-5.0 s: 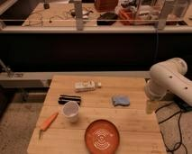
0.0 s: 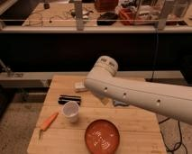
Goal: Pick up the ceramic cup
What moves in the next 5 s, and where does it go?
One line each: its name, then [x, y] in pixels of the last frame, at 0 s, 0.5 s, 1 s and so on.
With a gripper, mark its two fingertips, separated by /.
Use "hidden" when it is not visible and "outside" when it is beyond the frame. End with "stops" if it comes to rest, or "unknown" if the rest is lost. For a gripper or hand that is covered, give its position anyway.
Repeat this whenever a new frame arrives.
robot's right gripper: [107, 101]/[89, 84] [103, 101]/[84, 85] [99, 101]/[80, 87] [95, 101]/[75, 87] [91, 100]/[72, 87] [89, 99]/[69, 88] [88, 99]/[67, 88] [86, 99]/[65, 89] [85, 98]/[64, 90] [82, 98]/[64, 91] [78, 96]/[67, 92]

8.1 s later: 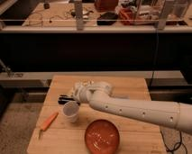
robot's right gripper: [72, 95]/[63, 92] [79, 98]/[61, 94] [83, 100]/[65, 96] [84, 101]/[66, 97] [84, 101]/[65, 103] [81, 103]/[62, 106] [82, 106]/[63, 108] [84, 109]/[65, 110] [81, 111]/[69, 112] [80, 111]/[70, 112] [77, 111]/[75, 111]

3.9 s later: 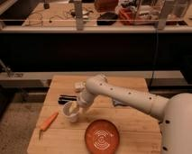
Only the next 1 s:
robot's right gripper: [83, 111]/[68, 112] [81, 111]/[69, 112] [77, 111]/[75, 111]

